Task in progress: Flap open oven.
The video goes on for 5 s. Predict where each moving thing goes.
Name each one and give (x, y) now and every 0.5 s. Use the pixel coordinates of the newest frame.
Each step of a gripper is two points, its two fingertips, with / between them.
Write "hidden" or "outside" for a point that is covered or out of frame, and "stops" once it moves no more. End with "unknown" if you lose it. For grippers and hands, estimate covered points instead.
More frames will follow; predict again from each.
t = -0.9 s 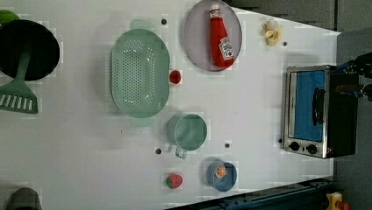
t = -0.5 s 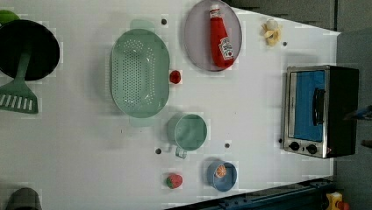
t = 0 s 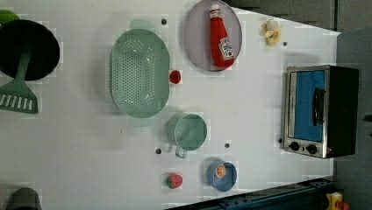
blue oven door with black handle: (309, 106) (309, 106) (309, 106) (309, 106) (309, 106) (309, 106) (307, 106) (301, 105) (296, 105) (287, 105) (279, 104)
robot gripper: (363, 117)/(370, 135) (356, 116)/(361, 125) (348, 113)/(351, 117) (338, 109)/(340, 112) (326, 109)/(328, 111) (321, 109)/(323, 111) (317, 108)/(319, 110) (305, 107)/(307, 109) (293, 106)/(295, 108) (281, 105)/(283, 107) (268, 104)/(270, 106)

